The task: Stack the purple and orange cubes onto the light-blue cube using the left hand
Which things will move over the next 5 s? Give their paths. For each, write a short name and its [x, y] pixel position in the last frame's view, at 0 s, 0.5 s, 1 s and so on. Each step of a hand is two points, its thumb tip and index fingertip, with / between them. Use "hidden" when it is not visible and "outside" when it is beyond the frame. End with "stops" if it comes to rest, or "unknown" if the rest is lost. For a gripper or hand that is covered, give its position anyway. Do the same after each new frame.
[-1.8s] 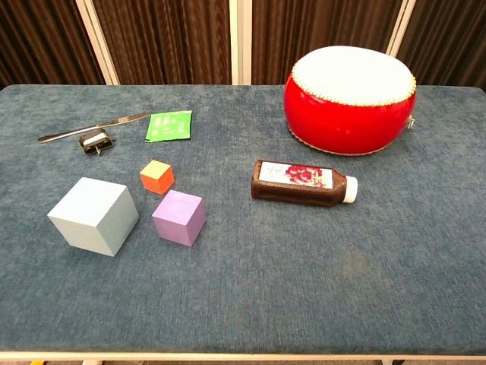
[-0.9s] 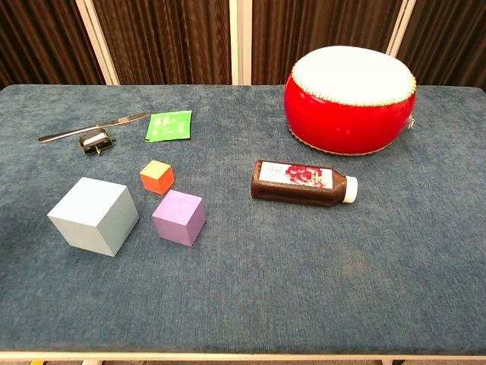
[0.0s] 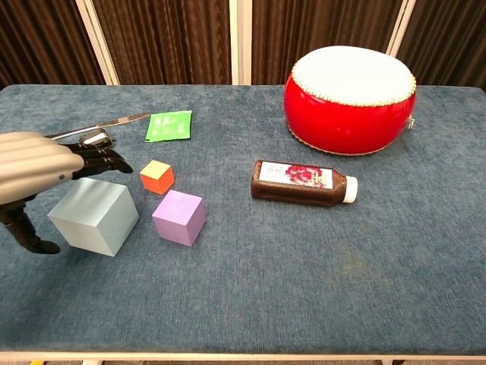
light-blue cube: [94, 216] [94, 216] [94, 216] [96, 212] [82, 181] [73, 164] [77, 171] [82, 172] [86, 176] stops
left robot hand: [58, 249]/[131, 170] [62, 245]/[123, 185] [70, 238]/[116, 185] [76, 230]/[114, 182] [67, 196]/[94, 150] [61, 179]/[82, 134] [66, 185]/[86, 141] [66, 181]/[92, 134] [76, 195]/[119, 141] [115, 240]/[176, 183] [136, 239]/[194, 188]

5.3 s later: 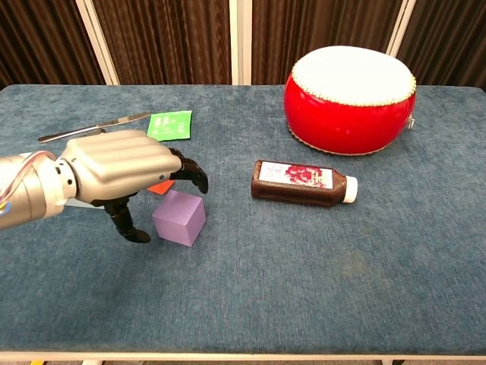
purple cube: [179, 217] [179, 217] [179, 218] [173, 209] [149, 154] [102, 128] [70, 133] [81, 138] [78, 143] [76, 140] [73, 142]
left robot hand: [149, 239]/[204, 192] [154, 240]/[202, 202] [157, 235]/[200, 200] [154, 221]/[189, 188] [131, 166]/[163, 129] [85, 139]/[117, 104] [52, 143]/[87, 110] [62, 149]/[100, 117] [58, 152]/[97, 122] [56, 149]/[95, 118] [53, 150]/[92, 121]

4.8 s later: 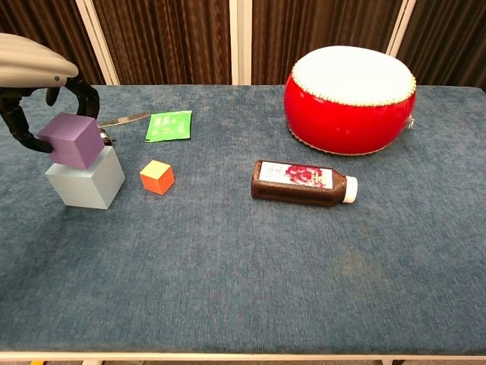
left robot hand: [52, 149]/[91, 119] [55, 151]/[93, 122] [54, 153]/[92, 124] [54, 155]/[102, 118] [57, 141]/[115, 95] [94, 153]/[157, 104] [125, 181]/[179, 143] [128, 187]/[175, 157] [132, 187]/[172, 161] [139, 187]/[171, 165] [142, 183]/[168, 161]

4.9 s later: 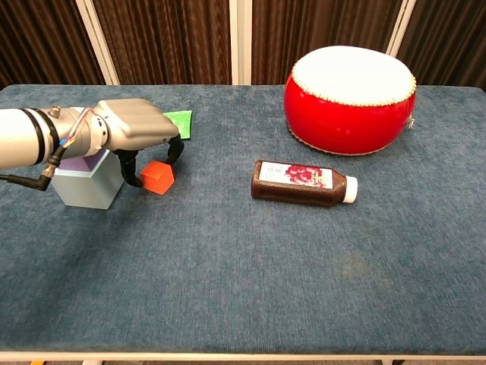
orange cube: [157, 177] [159, 168] [149, 121] [87, 80] [44, 88] [35, 109] [48, 111] [64, 115] [63, 117] [66, 117] [68, 118]
left robot hand: [141, 185]/[168, 163] [144, 176]/[169, 153] [134, 130]/[158, 105] [71, 91]/[94, 62] [28, 99]/[50, 70] [19, 119]/[41, 92] [31, 122]/[55, 94] [47, 124]/[72, 96] [46, 127]/[72, 99] [48, 126]/[75, 100] [46, 119]/[77, 95]

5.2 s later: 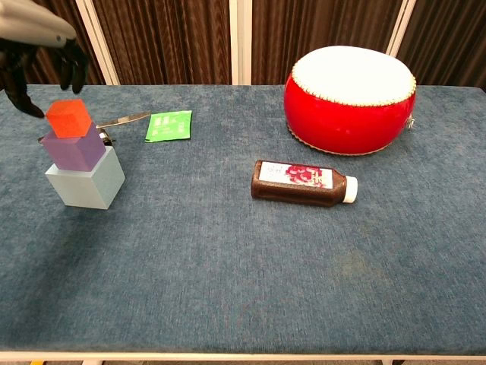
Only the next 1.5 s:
robot's left hand: [59, 103] outside outside outside

